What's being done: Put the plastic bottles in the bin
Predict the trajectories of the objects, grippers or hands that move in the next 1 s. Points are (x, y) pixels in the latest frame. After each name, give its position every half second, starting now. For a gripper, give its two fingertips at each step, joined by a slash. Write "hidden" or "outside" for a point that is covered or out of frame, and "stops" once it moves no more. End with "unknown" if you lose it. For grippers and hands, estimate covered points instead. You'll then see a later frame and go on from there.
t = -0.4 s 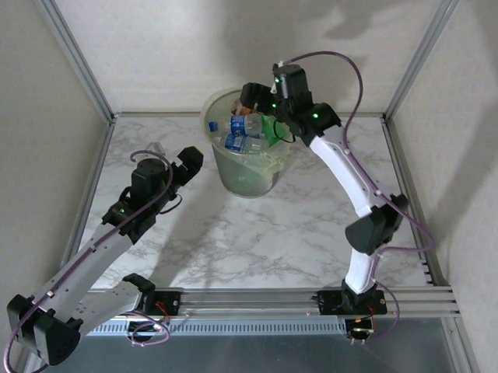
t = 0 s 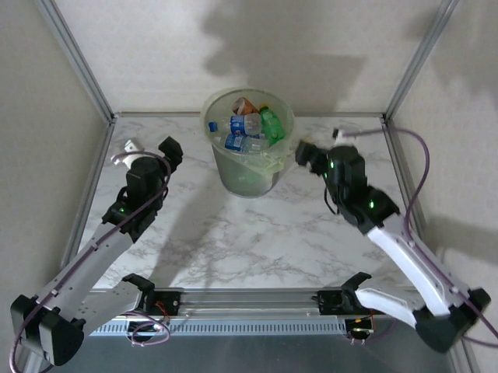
robot's left gripper: (145, 159)/(168, 140) (129, 186)/(153, 170) (125, 186)/(151, 174)
robot's right gripper: (305, 142)/(336, 149) (357, 199)/(383, 215) (350, 181)/(376, 192)

